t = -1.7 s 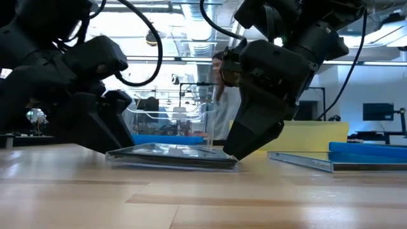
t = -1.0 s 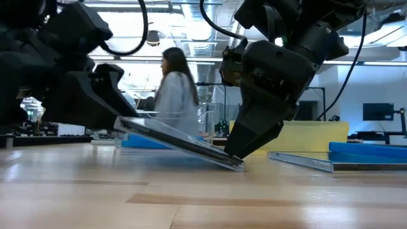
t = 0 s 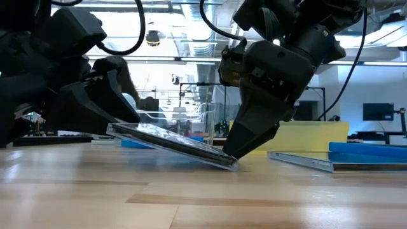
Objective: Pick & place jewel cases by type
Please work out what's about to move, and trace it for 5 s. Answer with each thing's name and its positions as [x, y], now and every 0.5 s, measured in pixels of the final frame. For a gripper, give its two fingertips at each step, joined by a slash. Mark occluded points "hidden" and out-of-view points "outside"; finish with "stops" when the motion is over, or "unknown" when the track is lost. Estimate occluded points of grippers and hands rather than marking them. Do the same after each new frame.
black-backed CD jewel case: [172, 146] [171, 147] [177, 143] [179, 140] [175, 142] [170, 144] [178, 134] [184, 126] [186, 123] [189, 119] [191, 117]
robot's left gripper: [144, 120]/[135, 131] [144, 119]/[131, 132] [149, 110]/[136, 125] [154, 103]/[140, 119] [151, 107]/[138, 122] [144, 119]/[136, 129] [142, 121]/[138, 125] [145, 118]/[142, 122] stops
robot's right gripper: [231, 167]/[232, 172] [225, 160]/[225, 169] [221, 155]/[220, 166] [218, 153]/[216, 163] [219, 151]/[217, 163] [224, 153]/[221, 165] [226, 150]/[222, 163] [231, 108]/[227, 117] [233, 101]/[231, 107] [234, 83]/[232, 81] [232, 51]/[228, 53]

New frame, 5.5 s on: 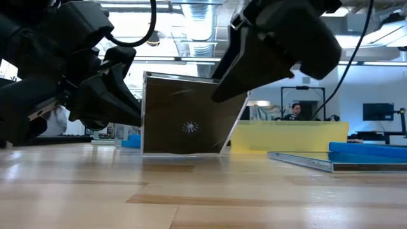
black-backed CD jewel case: [191, 117] [191, 114] [192, 113] [201, 115] [213, 110] [224, 104] [230, 99] [235, 94] [251, 82] [263, 61] [272, 77]
robot's left gripper: [146, 121]/[144, 122] [147, 120]/[145, 121] [147, 120]/[145, 121] [149, 117]/[147, 119] [152, 113]/[143, 124] [148, 119]/[140, 129] stops
robot's right gripper: [215, 98]/[212, 86] [205, 94]/[205, 87] [205, 92]/[205, 90] [214, 97]/[214, 95] [217, 98]/[216, 95] [228, 70]/[228, 68] [231, 64]/[232, 63] [233, 64]/[233, 63] [247, 61]/[247, 60] [260, 31]/[260, 30] [265, 56]/[266, 55]

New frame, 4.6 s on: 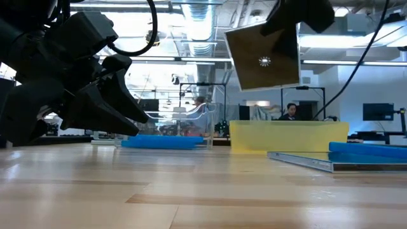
black-backed CD jewel case: [265, 57] [274, 82] [279, 91] [283, 100] [288, 109] [285, 111] [286, 113] [287, 116] [287, 135] [287, 143] [287, 143]
robot's right gripper: [262, 32]/[262, 31] [265, 60]/[266, 60] [266, 83]/[266, 82] [270, 94]/[271, 93] [276, 97]/[277, 96] [273, 99]/[274, 99] [274, 102]/[275, 101] [272, 104]/[275, 102] [262, 107]/[268, 105] [262, 93]/[266, 90] [282, 62]/[285, 60]

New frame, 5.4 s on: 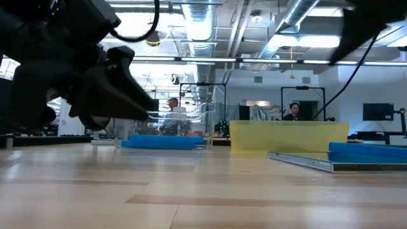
blue translucent Blu-ray case: [379, 149] [379, 149] [379, 149] [372, 150] [368, 149] [367, 148] [360, 150] [348, 152] [345, 153] stops
clear CD jewel case: [342, 160] [342, 160] [342, 160] [342, 160] [342, 160] [342, 160] [332, 164] [315, 172] [309, 174] stops
robot's left gripper: [154, 110]/[147, 118] [166, 92]/[161, 98] [165, 95]/[161, 101] [165, 95]/[160, 101] [166, 94]/[161, 98] [175, 93]/[170, 94] [173, 97]/[168, 97] [175, 101]/[169, 97] [182, 100]/[180, 87] [210, 86]/[215, 67] [246, 120]/[263, 84]
robot's right gripper: [328, 65]/[330, 63] [378, 114]/[385, 111] [387, 134]/[397, 133] [359, 144]/[367, 145] [326, 129]/[331, 133] [360, 134]/[366, 134] [372, 159]/[382, 158] [341, 149]/[349, 153] [291, 109]/[296, 112] [344, 102]/[336, 102] [361, 103]/[347, 104]

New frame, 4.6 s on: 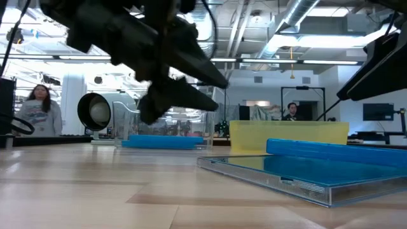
blue translucent Blu-ray case: [345, 153] [345, 153] [345, 153] [346, 153] [345, 152] [336, 149] [317, 139] [303, 129] [305, 131] [299, 121] [279, 94]
robot's left gripper: [216, 102]/[223, 84] [241, 128]/[260, 94] [245, 133]/[266, 101] [254, 152]/[277, 119] [253, 152]/[276, 121] [253, 153]/[276, 121] [254, 151]/[277, 118] [262, 141]/[277, 117] [266, 135]/[274, 121] [278, 114]/[284, 102] [273, 80]/[275, 75]
robot's right gripper: [349, 99]/[340, 99] [364, 111]/[351, 111] [372, 129]/[358, 124] [403, 148]/[386, 139] [406, 159]/[394, 150] [393, 171]/[381, 161] [367, 168]/[359, 160] [354, 159]/[347, 152] [369, 161]/[361, 153] [399, 143]/[392, 135] [395, 140]/[389, 133]

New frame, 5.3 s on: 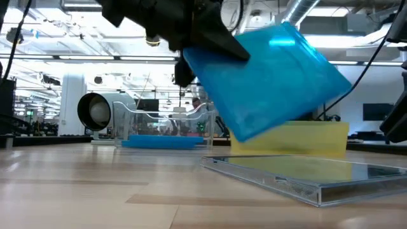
blue translucent Blu-ray case: [267, 78] [224, 66] [186, 58] [171, 64] [164, 78] [165, 85] [165, 98] [170, 96] [167, 98] [168, 107] [169, 112]
robot's left gripper: [250, 64]/[250, 63] [216, 57]/[216, 57] [177, 42]/[177, 42] [162, 55]/[162, 55] [158, 71]/[158, 71] [158, 77]/[158, 77] [160, 89]/[160, 89] [163, 91]/[163, 91] [161, 89]/[161, 89] [162, 103]/[162, 103] [161, 107]/[159, 107]
robot's right gripper: [392, 140]/[386, 133] [388, 137]/[383, 130] [374, 134]/[370, 127] [353, 134]/[352, 127] [353, 134]/[351, 127] [352, 134]/[350, 127] [348, 134]/[347, 127] stops

